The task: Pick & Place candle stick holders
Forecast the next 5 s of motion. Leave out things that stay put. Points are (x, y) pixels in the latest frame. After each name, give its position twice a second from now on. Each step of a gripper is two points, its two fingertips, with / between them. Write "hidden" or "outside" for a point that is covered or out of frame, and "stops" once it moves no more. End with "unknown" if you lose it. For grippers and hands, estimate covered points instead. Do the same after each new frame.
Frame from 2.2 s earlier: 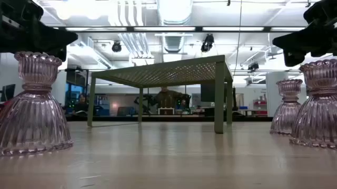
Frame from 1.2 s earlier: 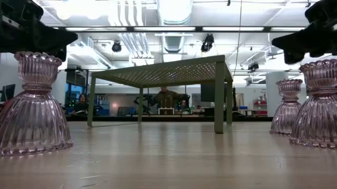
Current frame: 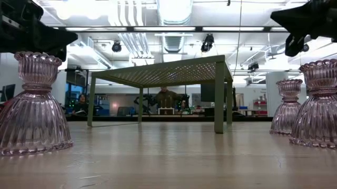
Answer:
pink glass candlestick holder: (289, 107) (289, 107) (289, 107) (289, 107) (289, 107) (290, 107) (289, 107) (282, 106) (269, 89) (252, 62) (234, 35)
robot's right gripper: (270, 17)/(270, 17) (268, 18)/(268, 18) (275, 44)/(274, 52) (279, 60)/(276, 68) (288, 77)/(285, 81) (285, 83)/(282, 87) (282, 91)/(278, 92) (281, 90)/(280, 90) (274, 66)/(273, 67) (258, 31)/(258, 31) (238, 22)/(238, 23)

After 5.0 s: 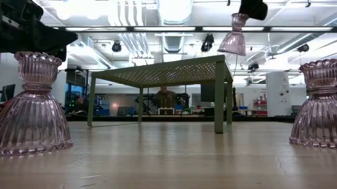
pink glass candlestick holder: (234, 35) (220, 46) (218, 49) (219, 47) (220, 48) (219, 51) (216, 56) (211, 58) stops
robot's right gripper: (238, 22)/(238, 23) (223, 34)/(223, 34) (221, 36)/(221, 37) (222, 35)/(222, 36) (222, 36)/(223, 37) (223, 36)/(223, 37) (217, 49)/(217, 49) (213, 50)/(214, 51) (210, 50)/(211, 52) (208, 48)/(211, 54) (208, 42)/(213, 51)

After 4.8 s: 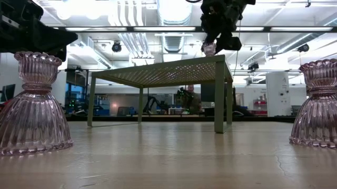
pink glass candlestick holder: (321, 104) (321, 104) (321, 104) (321, 104) (321, 104) (321, 104) (321, 104) (321, 104) (323, 104) (323, 104) (306, 80)
robot's right gripper: (207, 45)/(212, 53) (210, 34)/(215, 44) (222, 2)/(224, 15) outside (282, 5)/(271, 25) (304, 45)/(289, 55) (315, 62)/(298, 70) (314, 66)/(298, 75) (315, 77)/(301, 84) (314, 83)/(308, 85) (300, 56)/(297, 58)

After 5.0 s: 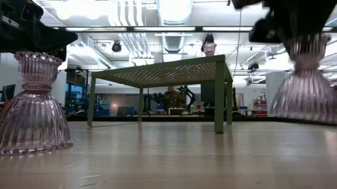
pink glass candlestick holder: (306, 80) (242, 27) (190, 2) (175, 8) (173, 35) (173, 53) (177, 61) stops
robot's right gripper: (300, 56)/(297, 58) outside outside outside (179, 25)/(180, 26) (178, 43)/(179, 44) (184, 55)/(184, 55) (183, 53)/(184, 54) (182, 54)/(183, 54) (181, 53)/(182, 54) (178, 52)/(181, 55)

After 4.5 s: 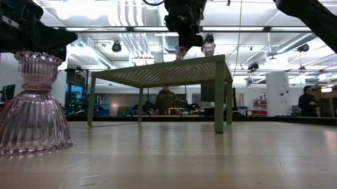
robot's right gripper: (181, 53)/(182, 54) (178, 52)/(181, 55) (180, 46)/(183, 50) (189, 16)/(191, 21) outside outside outside outside outside outside outside

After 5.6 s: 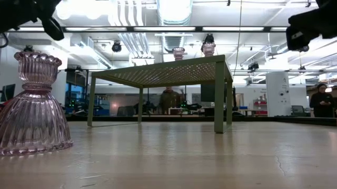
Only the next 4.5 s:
pink glass candlestick holder: (35, 104) (35, 104) (35, 104) (35, 104) (35, 104) (35, 104) (35, 104) (36, 104) (44, 104) (56, 103)
robot's left gripper: outside (87, 1)/outside (108, 8)/outside (113, 28)/(105, 12) (92, 43)/(75, 24) (65, 65)/(39, 46) (63, 84)/(37, 73) (58, 87)/(45, 82) (60, 86)/(56, 84) (71, 78)/(68, 77)
robot's right gripper: (289, 22)/(289, 22) (287, 21)/(287, 21) (293, 22)/(293, 22) (288, 27)/(288, 27) (288, 30)/(288, 30) (286, 31)/(286, 31) (286, 31)/(286, 31) (286, 36)/(286, 36) (286, 35)/(286, 35) (281, 32)/(281, 32)

